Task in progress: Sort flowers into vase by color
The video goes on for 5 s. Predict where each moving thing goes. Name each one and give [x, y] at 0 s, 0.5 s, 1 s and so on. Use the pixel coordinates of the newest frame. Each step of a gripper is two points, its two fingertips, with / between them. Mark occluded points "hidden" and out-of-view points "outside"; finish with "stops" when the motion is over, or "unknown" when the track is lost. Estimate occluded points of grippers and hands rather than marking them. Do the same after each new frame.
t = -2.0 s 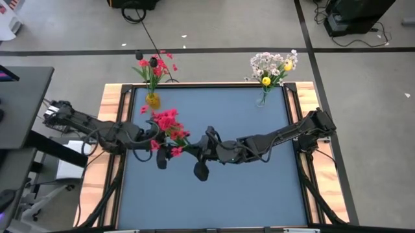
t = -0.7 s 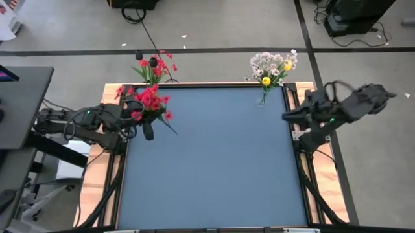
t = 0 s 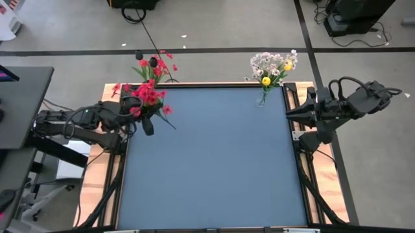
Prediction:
red flower bunch: [145, 102] [127, 85] [131, 78] [135, 71] [139, 71] [140, 73] stops
robot's left gripper: [162, 104]/[162, 104] [144, 87]/[144, 87] [143, 75]/[143, 75] [147, 73]/[147, 73] [140, 78]/[146, 79] [138, 76]/[150, 80] [133, 88]/[145, 93] [123, 92]/[134, 98] [142, 93]/[144, 104] [171, 126]/[168, 137] [162, 133]/[160, 140]

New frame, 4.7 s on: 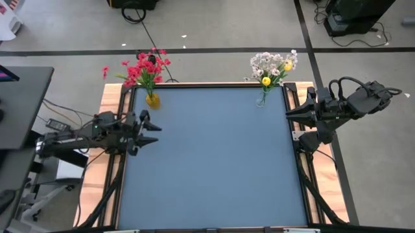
robot's left gripper: [162, 130]/[159, 140] [163, 136]/[162, 139] [158, 145]/[158, 145] [161, 142]/[161, 142] stops
robot's right gripper: [286, 119]/[286, 115] [286, 119]/[286, 115] [286, 119]/[286, 115] [286, 119]/[286, 115] [287, 119]/[286, 115] [287, 119]/[286, 115] [290, 109]/[289, 105] [264, 130]/[264, 126] [259, 145]/[258, 141] [259, 148]/[258, 145] [257, 141]/[256, 138]

